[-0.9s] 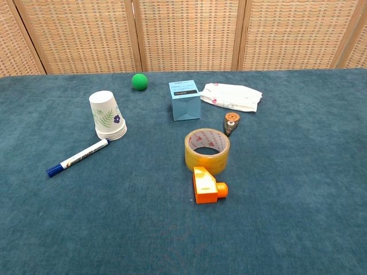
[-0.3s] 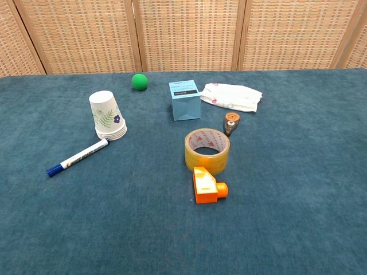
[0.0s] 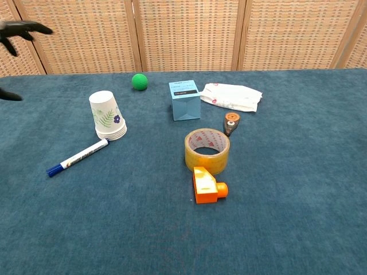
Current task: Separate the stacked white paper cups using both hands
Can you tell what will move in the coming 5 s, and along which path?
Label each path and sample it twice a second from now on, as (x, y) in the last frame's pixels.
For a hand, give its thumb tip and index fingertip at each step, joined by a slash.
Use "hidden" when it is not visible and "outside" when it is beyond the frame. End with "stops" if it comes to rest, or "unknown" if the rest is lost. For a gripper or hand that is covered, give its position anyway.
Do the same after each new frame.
stack of white floral paper cups: (107, 115) (107, 115) (107, 115) (102, 103) (106, 63) (149, 43) (192, 50) (200, 61) (210, 64) (216, 63) (213, 64)
single white floral paper cup: (108, 119) (108, 119) (108, 119) (104, 107) (110, 66) (156, 44) (199, 50) (207, 61) (217, 64) (222, 61) (221, 63)
left robot hand: (22, 99)/(53, 32) (75, 110)/(101, 73) (97, 115)/(114, 91) (95, 103)/(105, 81) (93, 59)/(92, 40) (131, 38)/(124, 35) (173, 45)/(164, 56) (182, 55)/(174, 66) (193, 64)/(184, 73) stops
right robot hand: outside outside outside outside outside outside (317, 50)/(294, 5) (241, 65)/(217, 32) (235, 46)/(218, 29) (236, 43)/(231, 33) (239, 48)/(239, 41)

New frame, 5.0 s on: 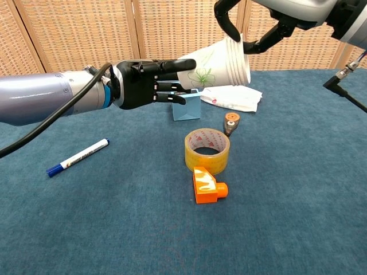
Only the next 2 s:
stack of white floral paper cups: (213, 64) (161, 62) (102, 76) (64, 106) (61, 119)
single white floral paper cup: (221, 63) (270, 59) (317, 74) (331, 115) (337, 138)
left robot hand: (196, 64)/(186, 74) (145, 61)/(139, 58) (89, 75)/(89, 60) (52, 107)/(63, 84) (29, 102)/(38, 57)
right robot hand: (239, 48)/(239, 41) (293, 45)/(294, 40) (339, 61)/(338, 58) (347, 101)/(324, 94) (355, 107)/(318, 58)

